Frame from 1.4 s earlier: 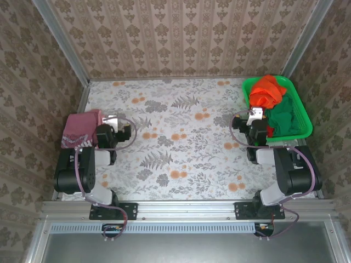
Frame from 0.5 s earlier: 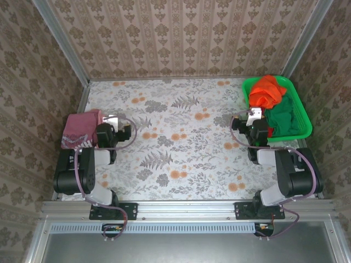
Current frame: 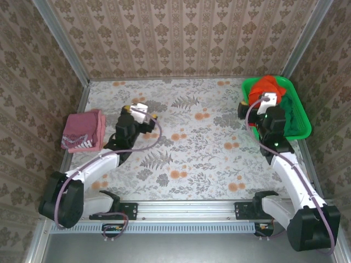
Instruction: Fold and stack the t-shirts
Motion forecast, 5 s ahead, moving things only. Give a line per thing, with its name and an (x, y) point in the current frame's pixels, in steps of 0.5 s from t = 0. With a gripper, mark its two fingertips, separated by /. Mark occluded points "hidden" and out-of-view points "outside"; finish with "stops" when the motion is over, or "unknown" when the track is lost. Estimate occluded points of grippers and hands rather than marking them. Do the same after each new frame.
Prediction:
orange t-shirt: (267, 92) (265, 91) (263, 90) (256, 85) (241, 73) (195, 87) (174, 115) (171, 118) (171, 118) (172, 113) (174, 115)
robot's left gripper: (132, 107)/(151, 114) (180, 120)/(194, 136) (185, 124)/(198, 141) (180, 118)/(194, 132) (162, 112)/(179, 122) (142, 114)/(160, 119) (128, 123)/(146, 122) (145, 131)/(162, 126) (149, 142)/(163, 134) (153, 126)/(153, 126) (157, 92)/(157, 92)
robot's right gripper: (244, 103)/(266, 103) (256, 99)/(274, 104) (266, 94)/(266, 94) (280, 48)/(280, 48) (251, 29)/(252, 29) (201, 54)/(202, 54) (156, 87)/(167, 85) (189, 94)/(201, 95) (191, 115)/(200, 116) (200, 109)/(201, 109) (180, 114)/(181, 114)

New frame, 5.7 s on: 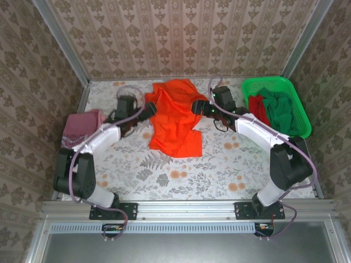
orange t-shirt: (175, 116) (175, 116) (177, 117) (176, 109) (175, 105) (170, 107) (168, 121) (172, 129) stops
robot's left gripper: (138, 116)/(153, 108) (152, 152)/(165, 141) (155, 144)/(155, 144) (128, 119)/(128, 119) (120, 107)/(121, 107) (110, 91)/(110, 91) (115, 135)/(127, 121) (117, 163)/(128, 153) (120, 163)/(127, 158) (121, 162)/(126, 158) (121, 157)/(127, 153)
robot's right gripper: (193, 107)/(207, 109) (199, 101)/(209, 105) (211, 103)/(211, 103) (213, 83)/(213, 83) (213, 81)/(214, 81) (214, 71)/(214, 70) (209, 106)/(225, 106) (212, 124)/(228, 126) (213, 125)/(228, 126) (216, 123)/(231, 125) (215, 124)/(231, 125)

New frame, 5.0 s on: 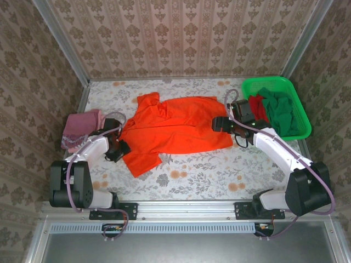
robot's left gripper: (121, 157)/(127, 153) (124, 160)/(129, 156) (125, 164)/(127, 163) (124, 160)/(124, 160) (122, 157)/(123, 157) (123, 152)/(123, 151) (123, 151)/(123, 151) (123, 151)/(124, 150) (123, 150)/(124, 150) (122, 150)/(123, 150) (123, 155)/(123, 155)
robot's right gripper: (215, 124)/(231, 125) (216, 124)/(232, 125) (216, 124)/(232, 125) (228, 142)/(238, 146) (227, 138)/(227, 138) (219, 122)/(224, 124) (224, 127)/(229, 129) (219, 127)/(223, 129) (220, 132)/(220, 132) (230, 140)/(230, 140) (232, 145)/(242, 150)

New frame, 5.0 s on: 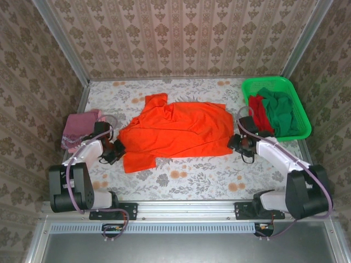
orange t-shirt: (174, 133) (174, 133) (174, 133) (172, 126) (171, 115) (175, 110) (171, 110) (172, 115) (173, 120) (174, 124) (174, 126)
robot's left gripper: (123, 155)/(123, 155) (123, 155)/(123, 155) (123, 156)/(124, 156) (117, 142)/(117, 142) (90, 104)/(90, 103) (82, 75)/(83, 75) (95, 51)/(96, 51) (76, 25)/(76, 25) (118, 139)/(118, 139) (121, 153)/(121, 153) (121, 157)/(121, 157)
robot's right gripper: (232, 145)/(242, 150) (228, 150)/(235, 155) (229, 152)/(230, 153) (233, 131)/(233, 131) (251, 93)/(251, 93) (252, 72)/(252, 72) (238, 48)/(238, 48) (253, 15)/(253, 15) (236, 121)/(236, 121) (235, 142)/(235, 142) (236, 153)/(236, 153)

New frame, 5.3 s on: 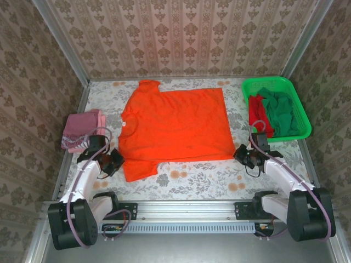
orange t-shirt: (174, 128) (174, 128) (174, 128) (174, 128) (174, 128) (175, 128) (175, 125) (175, 121) (174, 118) (173, 116) (173, 114)
robot's left gripper: (122, 163)/(122, 163) (119, 175)/(127, 164) (126, 174)/(129, 168) (127, 172)/(127, 172) (127, 173)/(128, 173) (124, 165)/(124, 165) (121, 157)/(121, 157) (121, 143)/(121, 143) (121, 133)/(121, 133) (121, 126)/(121, 126) (122, 119)/(122, 119)
robot's right gripper: (235, 155)/(235, 156) (233, 156)/(238, 160) (233, 157)/(238, 161) (233, 157)/(237, 161) (234, 158)/(236, 161) (237, 156)/(238, 156) (239, 150)/(239, 151) (236, 141)/(236, 141) (233, 129)/(233, 129) (230, 121)/(230, 121) (229, 116)/(229, 116)

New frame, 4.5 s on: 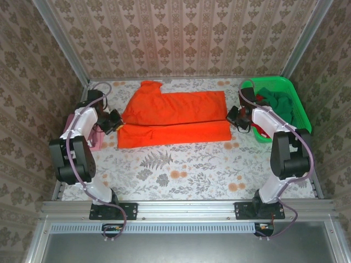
orange t-shirt: (173, 116) (173, 114) (173, 114) (173, 114) (173, 114) (173, 114) (173, 114) (173, 121) (173, 127) (173, 133) (173, 133)
robot's left gripper: (121, 126)/(121, 126) (121, 119)/(122, 119) (122, 117)/(122, 117) (123, 116)/(123, 116) (123, 115)/(123, 115) (125, 117)/(125, 116) (121, 121)/(132, 111) (132, 130)/(144, 119) (129, 148)/(141, 137) (117, 107)/(132, 101) (130, 97)/(138, 99)
robot's right gripper: (230, 122)/(231, 122) (229, 115)/(229, 116) (228, 115)/(228, 115) (229, 117)/(229, 117) (231, 118)/(231, 118) (229, 118)/(229, 118) (222, 108)/(232, 115) (206, 122)/(217, 126) (212, 141)/(222, 146) (205, 126)/(216, 130) (204, 125)/(215, 129)

